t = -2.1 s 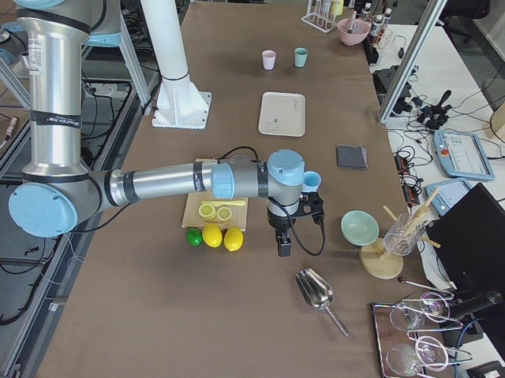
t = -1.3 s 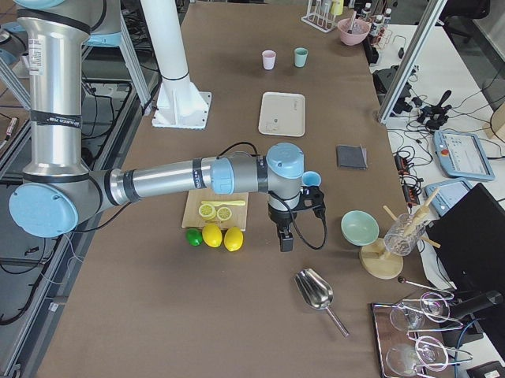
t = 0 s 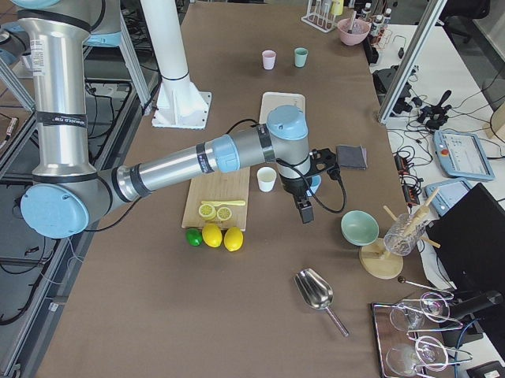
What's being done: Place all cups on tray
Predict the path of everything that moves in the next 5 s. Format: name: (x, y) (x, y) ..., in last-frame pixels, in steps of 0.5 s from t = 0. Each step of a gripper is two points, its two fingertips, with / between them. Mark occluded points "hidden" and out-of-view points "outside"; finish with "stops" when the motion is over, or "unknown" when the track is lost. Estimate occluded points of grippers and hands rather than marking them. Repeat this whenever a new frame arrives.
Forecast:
green cup: (301, 57) (301, 57) (301, 57) (300, 57) (300, 57) (299, 57) (300, 66) (301, 74) (296, 87) (294, 91) (293, 94)
robot's left gripper: outside outside outside/(299, 4) (303, 25)/(302, 31) (302, 40)/(301, 46) (299, 49)/(299, 50) (304, 50)/(304, 50) (304, 63)/(304, 63) (293, 82)/(293, 82) (291, 86)/(291, 86) (297, 70)/(298, 77)
robot's right gripper: (297, 197)/(307, 222) (302, 191)/(310, 214) (307, 166)/(312, 186) (309, 160)/(313, 179) (309, 159)/(314, 178) (309, 160)/(314, 178) (309, 161)/(313, 179) (308, 163)/(312, 182) (308, 165)/(312, 183) (307, 165)/(312, 184) (308, 169)/(312, 187)

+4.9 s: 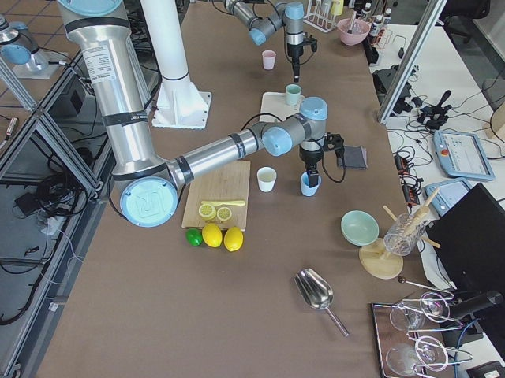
blue cup: (310, 183) (310, 183) (310, 183) (309, 168) (309, 148) (304, 137) (299, 129) (295, 124) stops
robot's left gripper: (295, 76)/(295, 81) (301, 59)/(301, 66) (301, 57)/(301, 65) (303, 56)/(302, 63) (304, 41)/(303, 49) (298, 34)/(296, 41) (298, 33)/(295, 41) (297, 33)/(295, 41) (288, 35)/(286, 42) (274, 44)/(273, 50) (269, 50)/(267, 55)
robot's right gripper: (308, 168)/(312, 186) (311, 177)/(314, 194) (310, 181)/(312, 193) (311, 180)/(311, 181) (310, 152)/(310, 152) (302, 124)/(302, 125) (295, 120)/(295, 120) (296, 113)/(295, 123) (307, 108)/(305, 123) (315, 119)/(316, 135) (316, 124)/(318, 142)

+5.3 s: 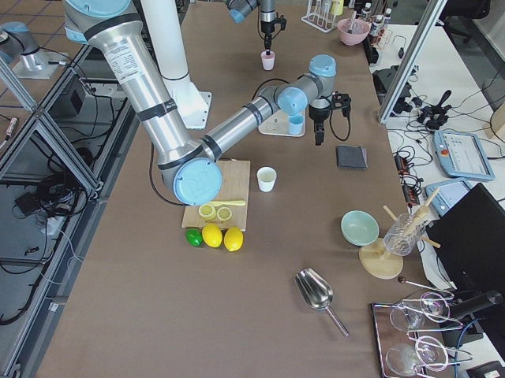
pink cup: (268, 60) (269, 71) (270, 81) (270, 88) (271, 89) (271, 91) (271, 91) (271, 91) (271, 91) (271, 91) hidden
cream white cup: (267, 179) (267, 179) (267, 179) (267, 179) (267, 179) (267, 179) (267, 179) (268, 171) (270, 162) (271, 151) (270, 137)
robot's left gripper: (268, 53)/(267, 54) (272, 57)/(272, 57) (269, 75)/(269, 75) (272, 82)/(272, 83) (272, 81)/(272, 83) (288, 54)/(288, 61) (298, 38)/(297, 45) (298, 37)/(297, 44) (299, 37)/(298, 44) (298, 36)/(297, 43) (300, 30)/(298, 38)
robot's right gripper: (316, 127)/(318, 144) (313, 140)/(316, 157) (306, 155)/(310, 174) (305, 159)/(309, 178) (301, 163)/(304, 182) (286, 169)/(288, 189) (271, 173)/(271, 192) (266, 178)/(265, 193) (266, 179)/(266, 182) (275, 149)/(275, 149) (271, 118)/(271, 118)

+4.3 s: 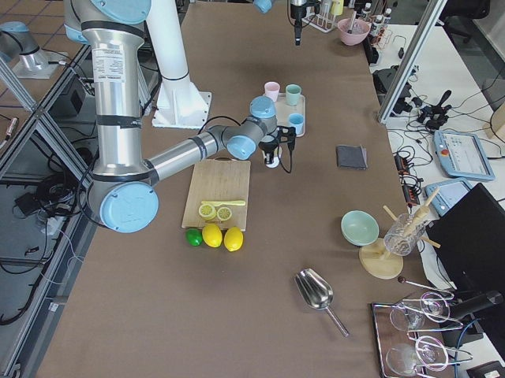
cream white cup: (271, 156) (270, 142) (269, 128) (267, 117) stops
robot's left gripper: (298, 37)/(297, 44) (300, 31)/(298, 39) (300, 29)/(298, 37) (300, 29)/(298, 37) (301, 27)/(299, 36) (301, 14)/(299, 22) outside outside outside outside outside
robot's right gripper: (271, 163)/(271, 163) (275, 125)/(275, 126) (267, 116)/(267, 117) (266, 120)/(266, 121) (276, 114)/(274, 123) (306, 116)/(306, 132) (316, 159)/(323, 179) (293, 225)/(300, 251) (280, 242)/(283, 269) (275, 240)/(278, 268) (271, 242)/(273, 271)

